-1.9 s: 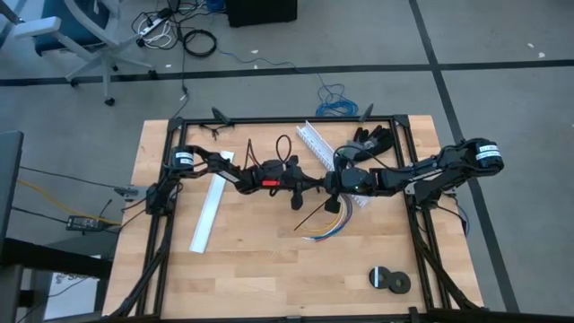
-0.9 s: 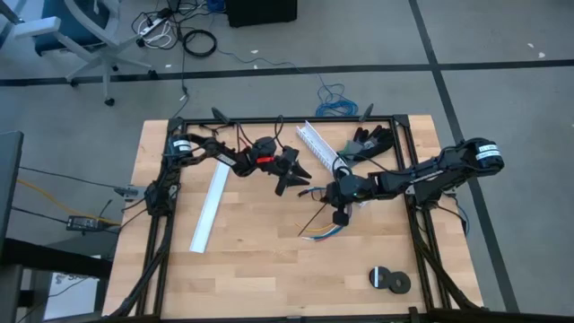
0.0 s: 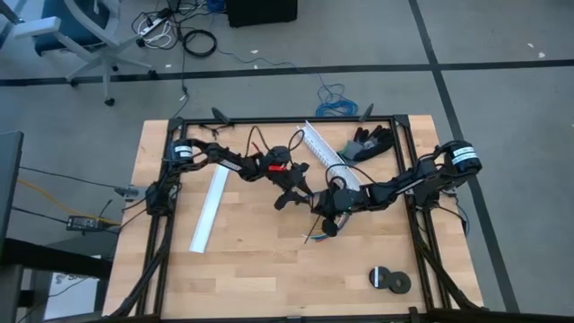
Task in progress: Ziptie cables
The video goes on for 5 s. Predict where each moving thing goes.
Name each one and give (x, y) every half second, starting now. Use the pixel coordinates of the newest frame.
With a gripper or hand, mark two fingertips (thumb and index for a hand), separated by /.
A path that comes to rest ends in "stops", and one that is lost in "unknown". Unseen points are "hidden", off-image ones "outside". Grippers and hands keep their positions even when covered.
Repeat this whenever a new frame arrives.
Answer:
black zip tie: (317, 221) (328, 231) (347, 233) (321, 218) (310, 210) (310, 210) (310, 209) (310, 209) stops
black zip tie: (322, 210) (317, 216) (330, 222) (329, 209) (329, 203) stops
robot's left gripper: (313, 197)/(310, 204) (314, 194)/(311, 201) (314, 195)/(311, 202) (314, 194)/(311, 201) (311, 186)/(308, 192) (313, 184)/(309, 190) (316, 185)/(311, 191) (318, 187)/(314, 193) (321, 187)/(317, 193) (318, 189)/(317, 190) (314, 188)/(314, 188)
robot's right gripper: (311, 212)/(311, 212) (317, 229)/(318, 223) (330, 230)/(332, 224) (345, 221)/(348, 215) (337, 229)/(339, 225) (329, 212)/(331, 210) (327, 200)/(329, 198) (325, 201)/(327, 199) (325, 200)/(327, 198) (324, 200)/(326, 198) (324, 192)/(326, 190)

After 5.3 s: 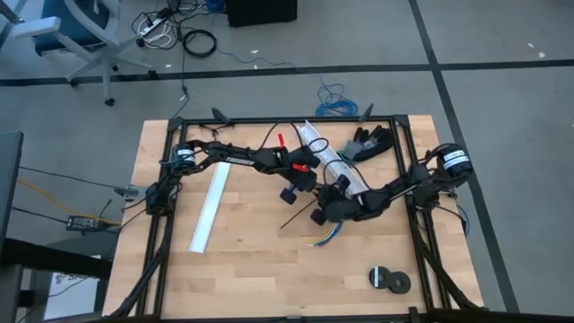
black zip tie: (304, 209) (306, 211) (309, 206) (306, 208) (306, 208) (309, 212) (314, 216) (309, 209) stops
black zip tie: (330, 199) hidden hidden hidden hidden hidden (317, 203) (320, 195) (323, 191) (327, 192) (330, 195)
robot's left gripper: (313, 186)/(312, 187) (311, 187)/(311, 188) (312, 185)/(311, 186) (311, 184)/(310, 185) (310, 184)/(309, 186) (309, 181)/(308, 183) stops
robot's right gripper: (313, 192)/(316, 189) (311, 192)/(314, 187) (311, 192)/(313, 187) (310, 190)/(312, 186) (311, 190)/(311, 190) (313, 200)/(313, 200) (318, 208)/(318, 208) (327, 208)/(327, 208) (341, 197)/(341, 197) (356, 207)/(356, 207) (343, 191)/(343, 191)

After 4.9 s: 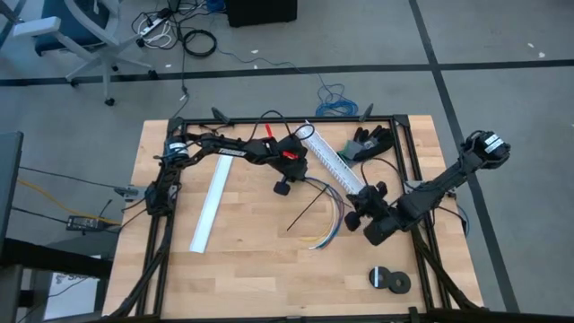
black zip tie: (309, 208) (310, 210) (312, 212) (313, 213) (314, 215) (320, 216) (326, 217) (325, 223) (324, 232) (322, 230) (318, 228)
black zip tie: (329, 195) (331, 198) (333, 201) (334, 201) (322, 200) (319, 196) (321, 195) (319, 204) (318, 217) stops
robot's left gripper: (305, 179)/(304, 181) (308, 184)/(307, 185) (310, 184)/(309, 186) (311, 183)/(310, 185) (310, 180)/(310, 182) (308, 175)/(308, 176) (305, 175)/(304, 177) (306, 172)/(303, 182) (310, 171)/(307, 181) (294, 180)/(291, 190) (291, 189)/(287, 197)
robot's right gripper: (347, 197)/(347, 197) (327, 186)/(330, 183) (311, 191)/(313, 187) (312, 188)/(312, 188) (314, 198)/(314, 198) (316, 204)/(316, 204) (324, 209)/(324, 209) (321, 218)/(323, 215) (324, 223)/(326, 220) (345, 222)/(348, 219) (338, 231)/(340, 228)

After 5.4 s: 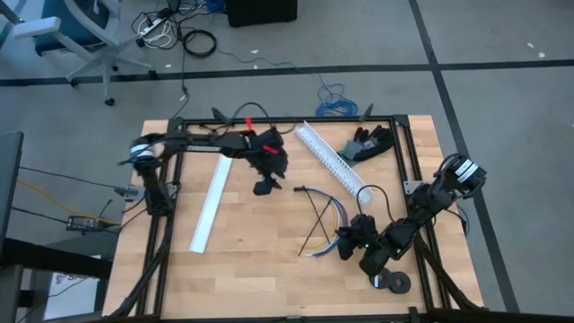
black zip tie: (316, 226) (315, 226) (315, 225) (315, 225) (315, 225) (315, 225) (315, 225) (315, 225) (312, 223) (311, 215) (310, 214)
black zip tie: (317, 215) (317, 215) (317, 215) (317, 215) (317, 215) (317, 215) (317, 215) (320, 202) (327, 197) (332, 191) (330, 191)
robot's left gripper: (284, 179)/(281, 189) (269, 157)/(272, 168) (274, 161)/(277, 172) (279, 159)/(281, 171) (279, 159)/(281, 171) (288, 177)/(287, 188) (303, 182)/(301, 194) (308, 183)/(305, 194) (305, 185)/(304, 187) (312, 173)/(312, 175) (312, 173)/(311, 175)
robot's right gripper: (336, 233)/(339, 230) (336, 236)/(339, 233) (341, 237)/(342, 235) (362, 230)/(362, 230) (359, 239)/(359, 239) (345, 237)/(345, 237) (345, 237)/(345, 237) (345, 237)/(345, 237) (346, 235)/(346, 234) (344, 207)/(344, 207) (334, 197)/(334, 197)

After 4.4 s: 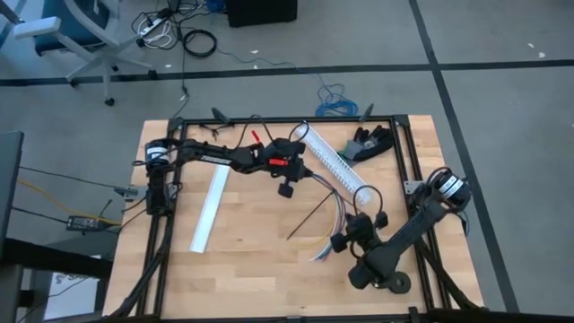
multicolored cable bundle: (334, 214) (333, 214) (331, 207) (329, 207) (328, 207) (327, 206) (327, 205) (326, 204) (325, 200) (323, 196) (324, 191)
black zip tie: (311, 214) (310, 215) (309, 208) (306, 209) (303, 209) (302, 208) (303, 207) (304, 206) (299, 199) (291, 192) (290, 189)
black zip tie: (333, 190) (331, 192) (328, 186) (326, 187) (325, 189) (324, 188) (325, 186) (326, 184) (326, 178) (326, 171) (326, 168)
robot's left gripper: (311, 173)/(311, 176) (312, 175)/(311, 177) (310, 169)/(310, 171) (303, 170)/(302, 172) (301, 169)/(300, 172) (300, 169)/(299, 171) (301, 169)/(300, 171) (304, 166)/(303, 168) (304, 159)/(304, 161) (303, 146)/(303, 149) (303, 139)/(303, 141)
robot's right gripper: (348, 213)/(348, 213) (337, 194)/(338, 194) (326, 200)/(326, 200) (338, 211)/(344, 208) (331, 207)/(345, 200) (337, 202)/(349, 193) (331, 196)/(337, 187) (318, 201)/(323, 195) (318, 205)/(318, 205) (320, 214)/(320, 214) (320, 216)/(320, 216)

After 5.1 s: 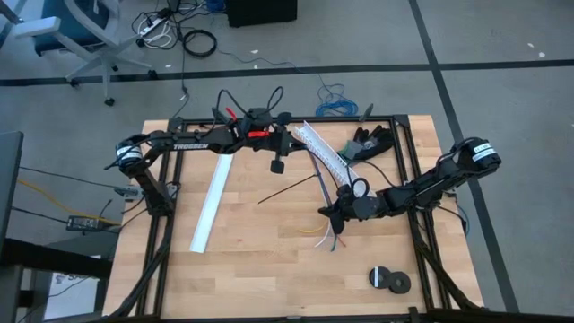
multicolored cable bundle: (324, 190) (340, 178) (345, 169) (342, 161) (338, 161) (336, 161) (333, 160) (330, 160) (326, 160) stops
black zip tie: (290, 188) (301, 184) (306, 177) (306, 169) (302, 164) (298, 157) (296, 156) (295, 156) (300, 159) stops
black zip tie: (326, 168) (326, 165) (329, 158) (323, 152) (315, 149) (288, 149) (285, 148) (282, 151) (278, 165) (277, 170) (277, 170)
white slotted cable duct: (334, 163) (334, 163) (334, 163) (334, 163) (334, 162) (333, 162) (331, 163) (329, 164) (322, 163) stops
human hand: outside outside (273, 312)/(280, 303) (277, 291)/(285, 280) (274, 286)/(283, 275) (274, 288)/(284, 277) (273, 288)/(284, 277) (267, 291)/(278, 281) (244, 307)/(252, 297) outside outside
robot's left gripper: (303, 138)/(303, 141) (301, 138)/(300, 140) (307, 136)/(307, 138) (307, 128)/(307, 129) (304, 127)/(303, 128) (304, 123)/(301, 129) (304, 123)/(300, 130) (299, 118)/(296, 126) (287, 136)/(284, 143) (287, 126)/(283, 133) (269, 131)/(265, 137)
robot's right gripper: (320, 216)/(320, 216) (344, 199)/(344, 199) (357, 183)/(357, 183) (355, 174)/(355, 174) (348, 173)/(348, 173) (350, 176)/(352, 174) (356, 182)/(359, 179) (366, 186)/(368, 183) (358, 178)/(361, 175) (354, 179)/(357, 175) (363, 205)/(366, 203)

